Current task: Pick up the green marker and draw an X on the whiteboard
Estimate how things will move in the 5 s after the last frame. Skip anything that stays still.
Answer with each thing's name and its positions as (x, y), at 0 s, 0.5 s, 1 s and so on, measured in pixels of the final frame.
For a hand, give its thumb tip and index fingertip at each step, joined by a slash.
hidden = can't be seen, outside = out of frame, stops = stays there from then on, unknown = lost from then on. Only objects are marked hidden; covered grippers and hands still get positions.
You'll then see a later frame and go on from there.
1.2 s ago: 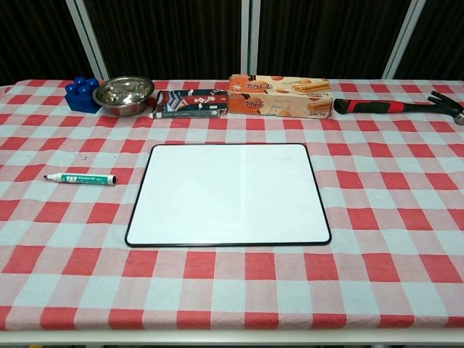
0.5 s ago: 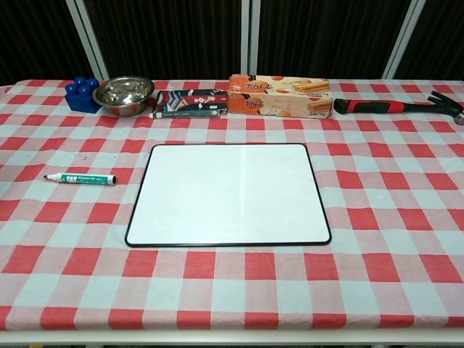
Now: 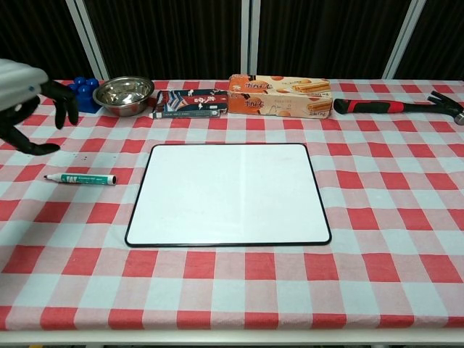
green and white marker: (80, 179) (80, 179) (81, 179) (82, 179) (94, 177) (148, 164) (189, 173) (220, 172) (240, 167) (211, 173) (206, 180)
five-fingered robot hand: (58, 148)/(74, 123) (87, 180)/(98, 163) (88, 184)/(96, 171) (91, 182)/(97, 172) (103, 180)/(107, 170) (153, 165)/(157, 151) (194, 174)/(199, 160) (226, 173)/(230, 159) (246, 168)/(250, 154) (217, 173)/(220, 159) (212, 180)/(216, 167)

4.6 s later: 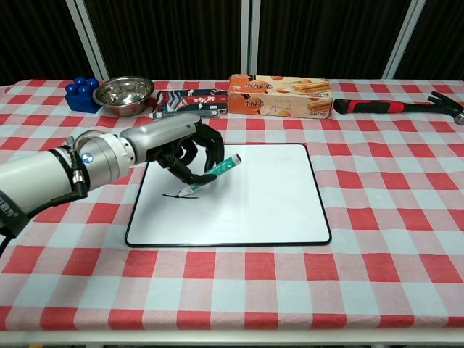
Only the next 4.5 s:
green and white marker: (210, 176) (205, 181) (210, 175) (221, 184) (225, 176) (217, 172) (211, 176) (191, 171) (147, 151) (117, 137)
five-fingered robot hand: (215, 177)/(219, 164) (211, 181)/(215, 167) (217, 175)/(220, 161) (228, 184)/(231, 170) (233, 176)/(236, 163) (224, 172)/(227, 159) (217, 176)/(220, 163) (197, 169)/(200, 156) (155, 152)/(159, 140) (128, 141)/(132, 129)

